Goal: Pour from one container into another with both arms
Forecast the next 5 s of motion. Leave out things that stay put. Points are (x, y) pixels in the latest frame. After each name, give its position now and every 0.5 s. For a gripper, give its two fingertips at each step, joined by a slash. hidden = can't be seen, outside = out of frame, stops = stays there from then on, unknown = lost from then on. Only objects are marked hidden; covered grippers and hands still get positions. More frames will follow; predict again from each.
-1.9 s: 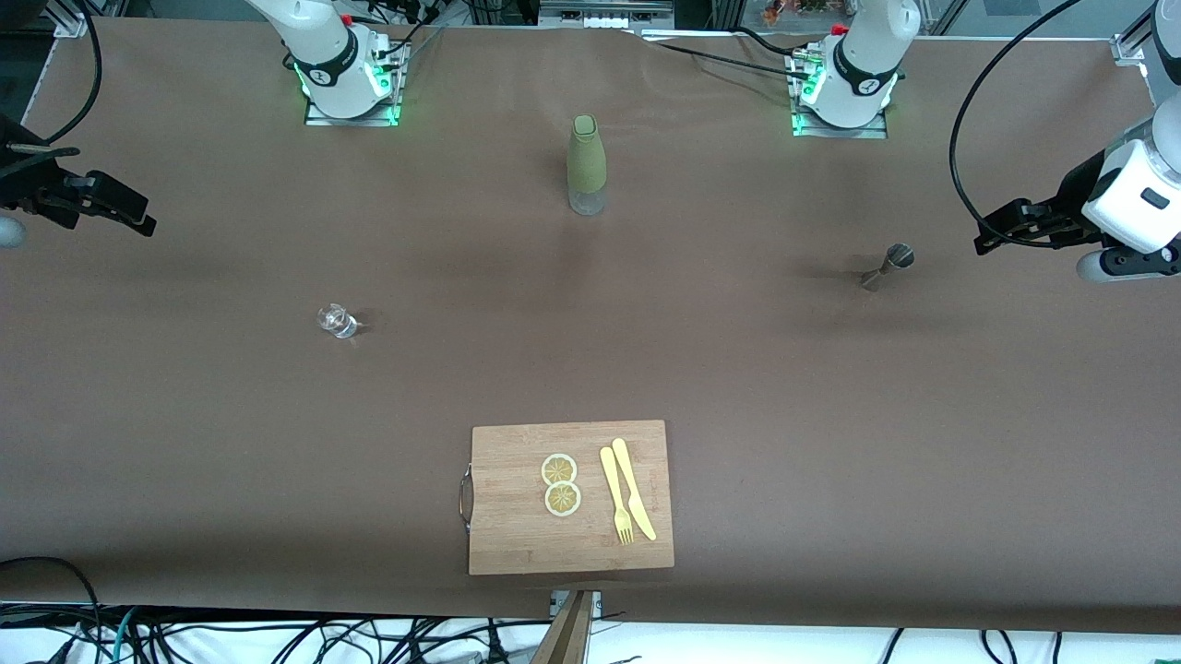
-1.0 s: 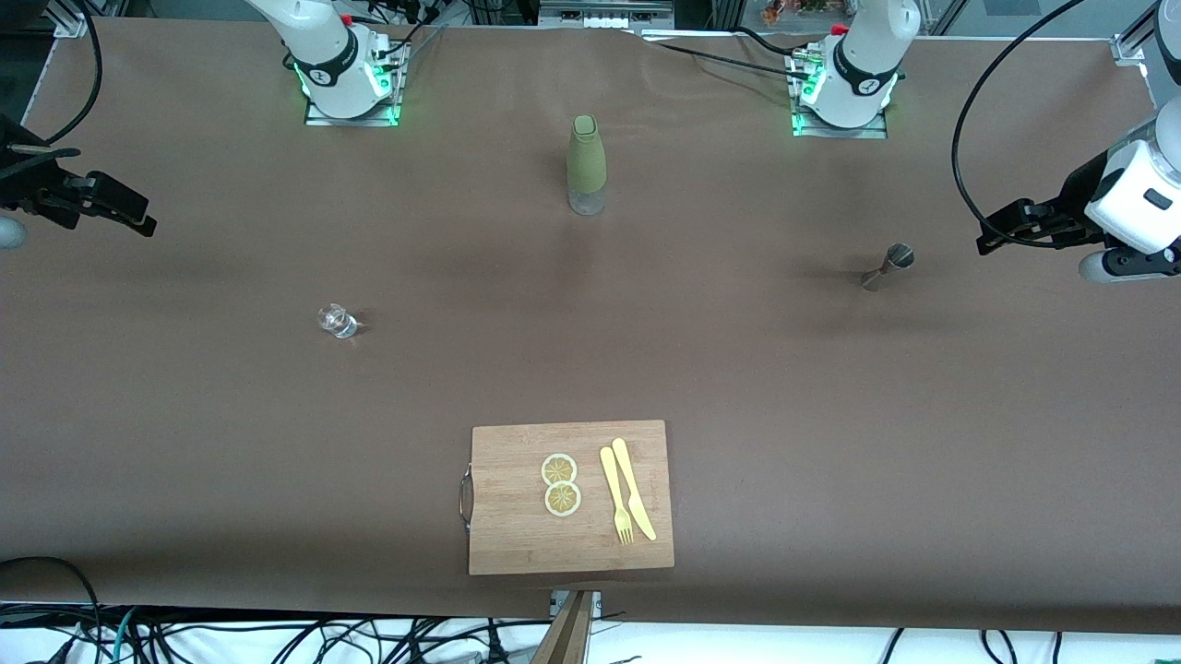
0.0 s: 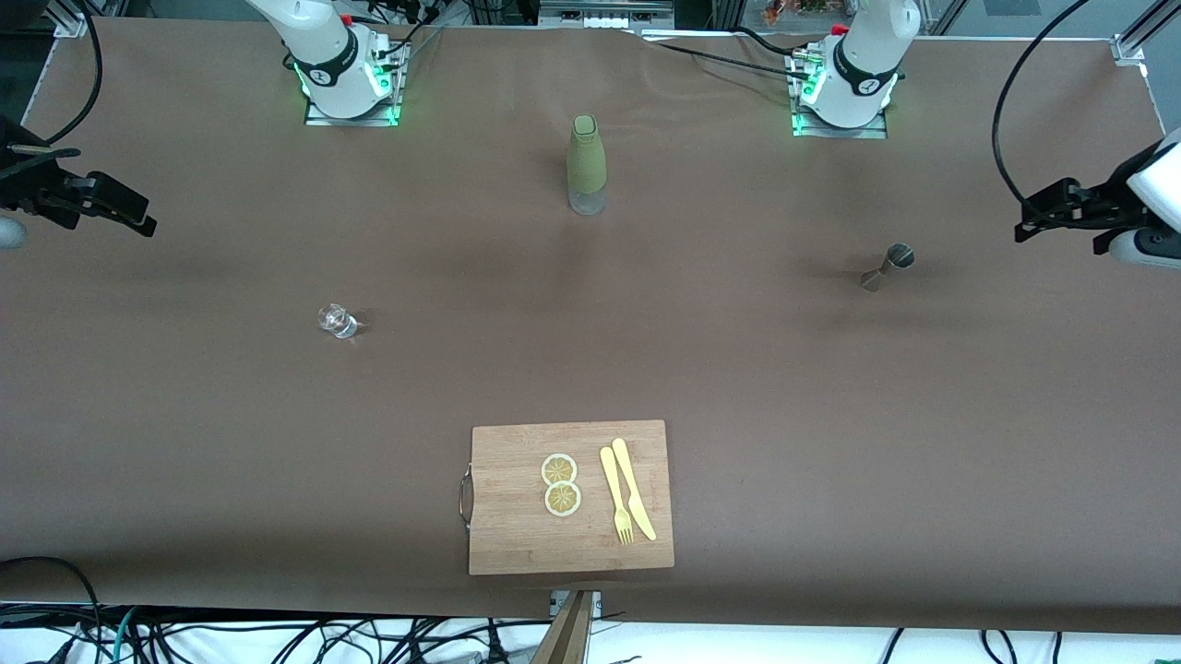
robot's left gripper: (1020, 235)/(1092, 246) (1058, 227)/(1130, 242) (1075, 217)/(1143, 230) (1087, 210)/(1153, 231) (1092, 219)/(1137, 255) (1088, 232)/(1113, 281) (1056, 249)/(1070, 302) (991, 268)/(998, 318) (954, 270)/(960, 318) (924, 255)/(928, 301) (909, 257)/(915, 302)
robot's right gripper: (77, 224)/(149, 231) (78, 224)/(149, 231) (87, 232)/(157, 239) (126, 243)/(194, 246) (144, 253)/(211, 244) (132, 265)/(193, 242) (162, 290)/(198, 246) (191, 304)/(208, 250) (203, 304)/(213, 248) (231, 307)/(234, 253) (254, 303)/(255, 251)

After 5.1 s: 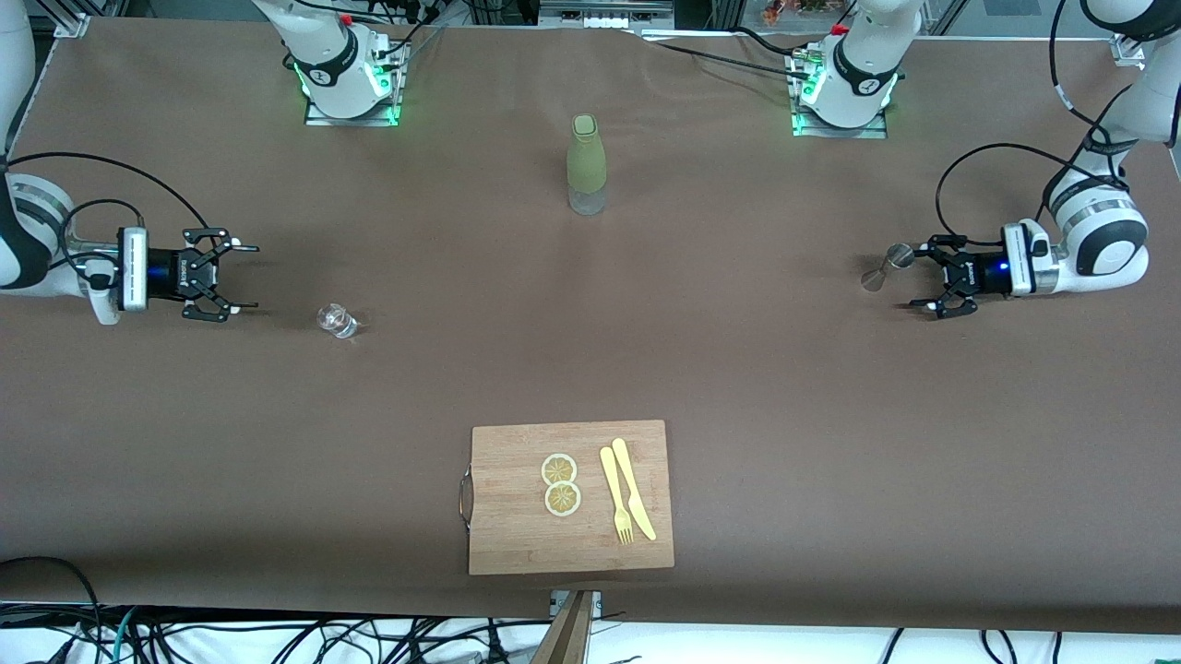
metal jigger: (888, 267) (888, 267) (888, 267) (888, 267) (887, 267) (886, 267) (886, 267) (879, 272) (854, 282) (814, 293) (781, 300)
robot's left gripper: (906, 258)/(912, 303) (885, 251)/(889, 296) (873, 245)/(877, 290) (862, 248)/(866, 293) (853, 258)/(855, 285) (852, 268)/(852, 273) (857, 269)/(858, 274) (856, 273)/(856, 278) (826, 285)/(826, 290) (785, 295)/(786, 300) (753, 302)/(753, 307)
robot's right gripper: (257, 303)/(258, 251) (273, 310)/(274, 261) (285, 335)/(290, 286) (304, 352)/(308, 304) (317, 359)/(320, 311) (326, 355)/(327, 308) (335, 352)/(334, 306) (345, 349)/(343, 304) (349, 345)/(347, 306) (353, 341)/(351, 308) (354, 337)/(352, 311)

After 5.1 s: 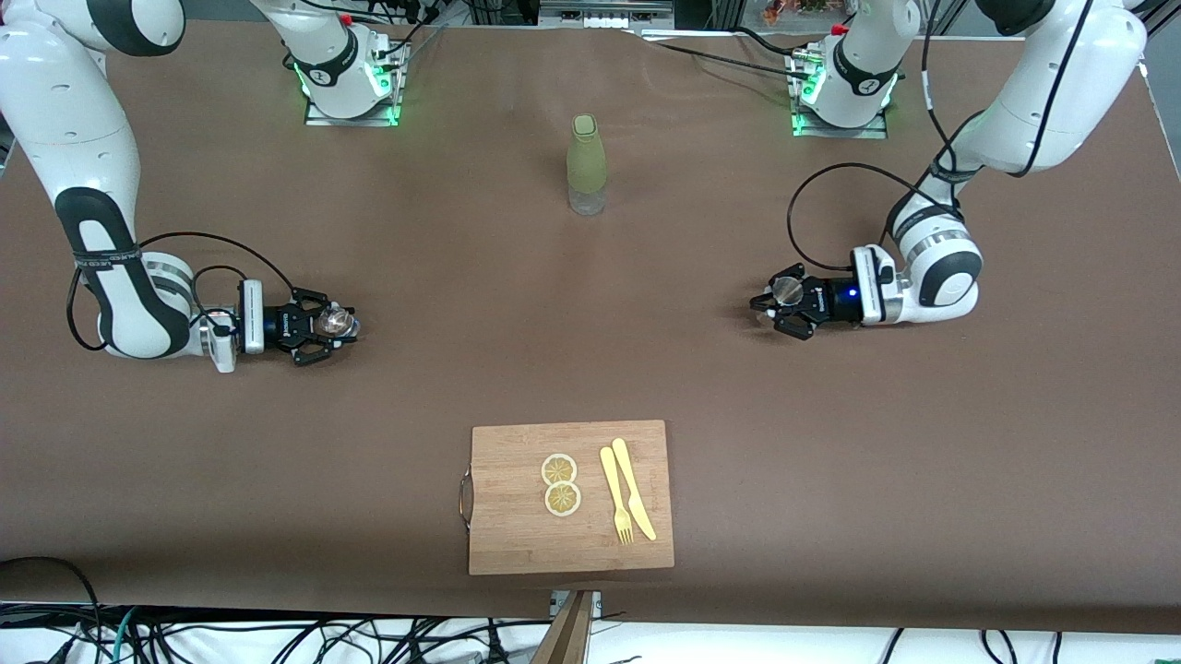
small clear glass cup: (340, 323) (340, 323) (342, 333) (359, 343) (383, 353) (421, 354) (465, 352) (495, 345) (515, 337) (520, 327) (520, 308)
metal jigger: (777, 301) (740, 306) (708, 308) (680, 308) (654, 307) (629, 311) (605, 319) (587, 317) (570, 308) (560, 307) (554, 309)
robot's left gripper: (748, 304)/(748, 309) (711, 310)/(712, 315) (679, 313)/(680, 318) (656, 316)/(657, 321) (629, 315)/(630, 320) (605, 318)/(606, 323) (580, 328)/(581, 333) (561, 326)/(563, 331) (544, 318)/(545, 323) (534, 315)/(535, 320) (526, 316)/(527, 321)
robot's right gripper: (354, 337)/(353, 312) (354, 337)/(353, 313) (355, 349)/(353, 325) (373, 359)/(372, 333) (392, 371)/(393, 344) (433, 375)/(436, 348) (471, 374)/(475, 346) (499, 366)/(503, 337) (516, 358)/(519, 330) (519, 352)/(521, 324) (519, 332)/(520, 304)

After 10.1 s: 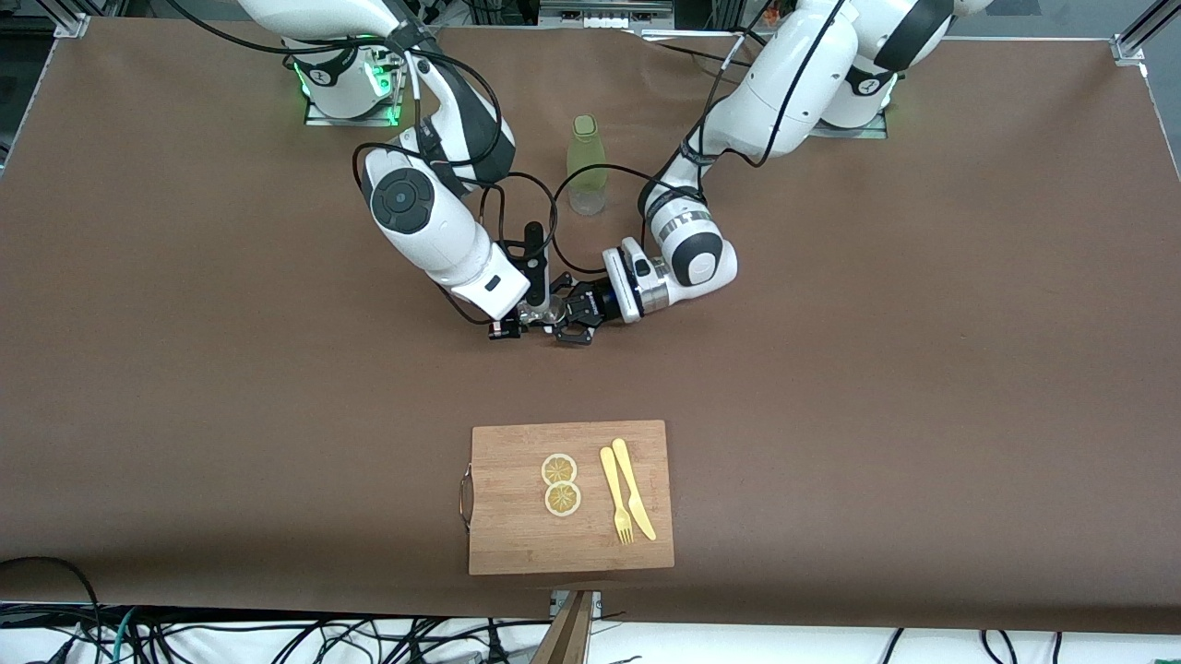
small clear glass cup: (535, 310) (534, 311) (533, 312) (530, 315) (479, 335) (403, 354) (343, 358) (309, 356) stops
metal jigger: (552, 314) (552, 315) (552, 317) (555, 320) (572, 337) (615, 361) (677, 372) (751, 372) (824, 361) (867, 349) (889, 338)
robot's left gripper: (526, 323)/(527, 328) (526, 325)/(528, 329) (526, 325)/(528, 330) (530, 330)/(531, 334) (545, 346)/(547, 350) (582, 373)/(584, 378) (649, 384)/(651, 389) (722, 377)/(723, 383) (792, 363)/(793, 368) (854, 338)/(855, 344) (880, 325)/(881, 330)
robot's right gripper: (521, 331)/(521, 304) (518, 332)/(518, 306) (517, 333)/(517, 307) (522, 334)/(525, 306) (479, 355)/(487, 326) (415, 373)/(424, 344) (350, 380)/(360, 351) (319, 377)/(328, 350) (314, 371)/(321, 346) (321, 373)/(329, 348) (325, 373)/(333, 349)

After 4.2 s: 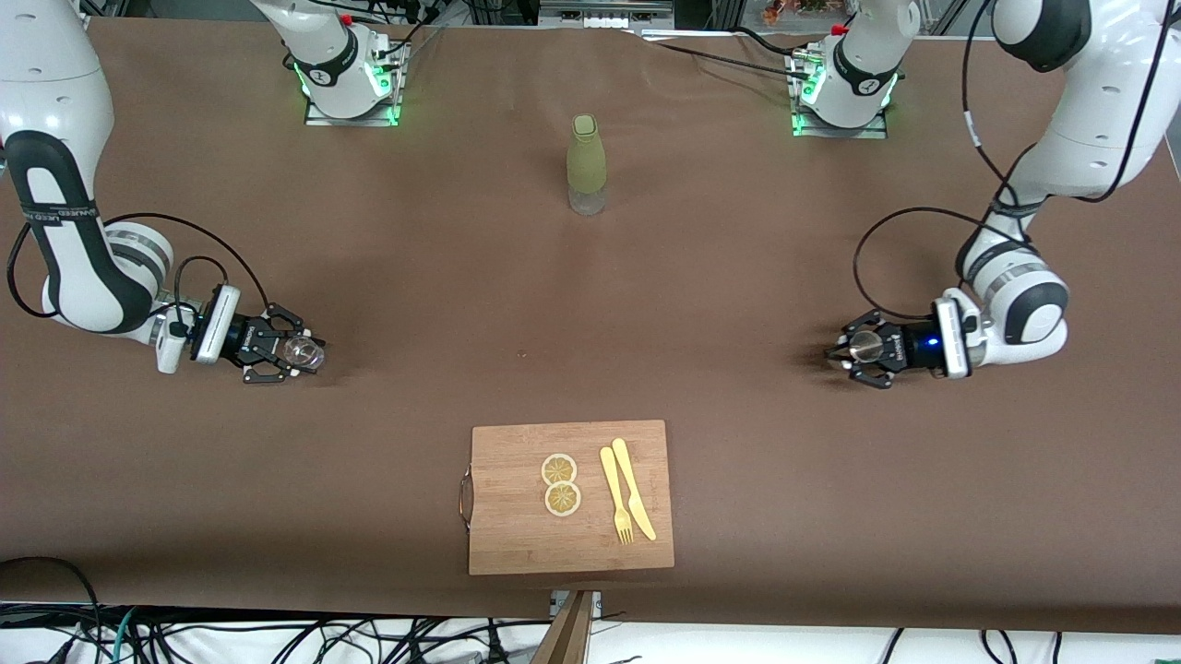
metal jigger: (856, 354) (878, 344) (899, 333) (917, 325) stops
robot's left gripper: (824, 353)/(825, 358) (872, 330)/(872, 335) (883, 322)/(883, 327) (888, 324)/(889, 329) (887, 324)/(887, 328) (886, 319)/(888, 333) (885, 317)/(889, 337) (895, 309)/(903, 351) (921, 304)/(930, 350) (992, 307)/(1003, 355) (1056, 308)/(1069, 364)
robot's right gripper: (316, 371)/(323, 346) (325, 372)/(332, 348) (326, 374)/(334, 350) (320, 377)/(331, 346) (301, 388)/(317, 342) (265, 386)/(284, 341) (205, 367)/(235, 323) (182, 343)/(227, 306) (192, 316)/(250, 295) (175, 276)/(241, 268) (125, 244)/(200, 238)

